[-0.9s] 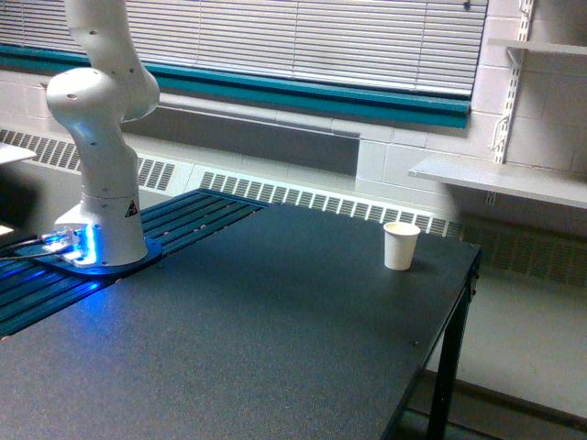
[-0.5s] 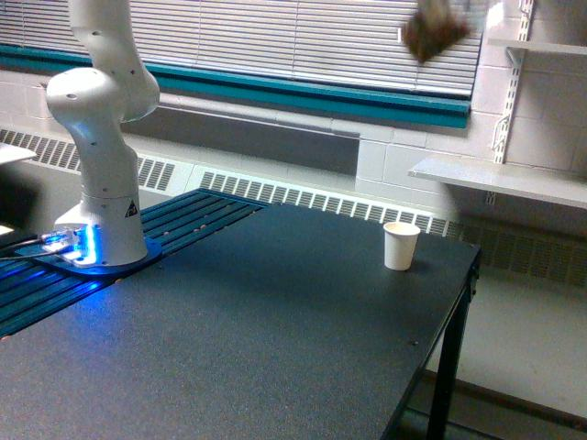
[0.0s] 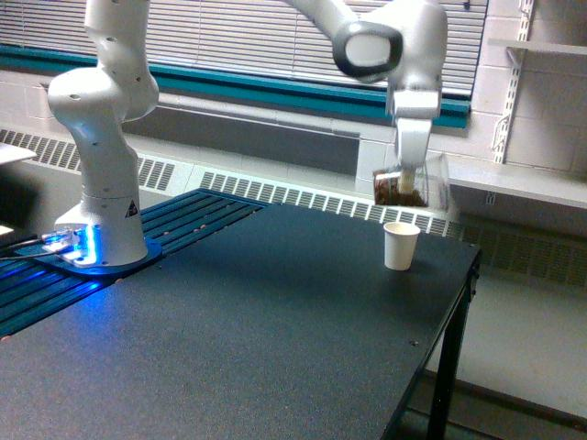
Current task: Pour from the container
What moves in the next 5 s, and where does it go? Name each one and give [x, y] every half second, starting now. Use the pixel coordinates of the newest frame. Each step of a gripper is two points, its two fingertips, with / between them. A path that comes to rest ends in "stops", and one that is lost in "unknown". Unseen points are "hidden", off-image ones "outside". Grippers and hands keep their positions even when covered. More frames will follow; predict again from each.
clear plastic cup: [413, 184] [426, 162] [416, 163] [407, 163] [387, 172] [365, 185] [362, 193] [366, 200] [375, 203] [381, 205] [380, 207]
brown pellets: [396, 193] [408, 172] [400, 172] [391, 172] [371, 181] [350, 193] [347, 199] [352, 206] [365, 211] [373, 214] [374, 217]
single brown pellet: hidden hidden hidden hidden hidden hidden hidden hidden [366, 242] [343, 241] [338, 240]
gripper: [406, 188]/[406, 187] [419, 167]/[417, 167] [414, 157]/[412, 156] [404, 164]/[403, 164] [381, 175]/[379, 174] [358, 189]/[356, 188] [357, 195]/[355, 194] [360, 203]/[358, 202] [369, 205]/[367, 204] [377, 206]/[375, 205] [376, 208]/[374, 208]

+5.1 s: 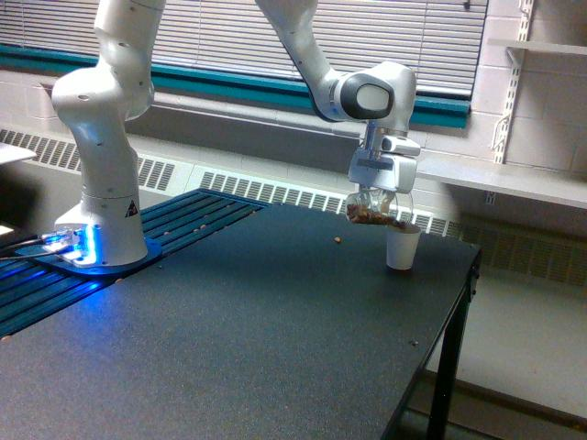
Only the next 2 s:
brown pellets: [374, 218] [373, 220] [378, 225] [391, 233] [400, 239]

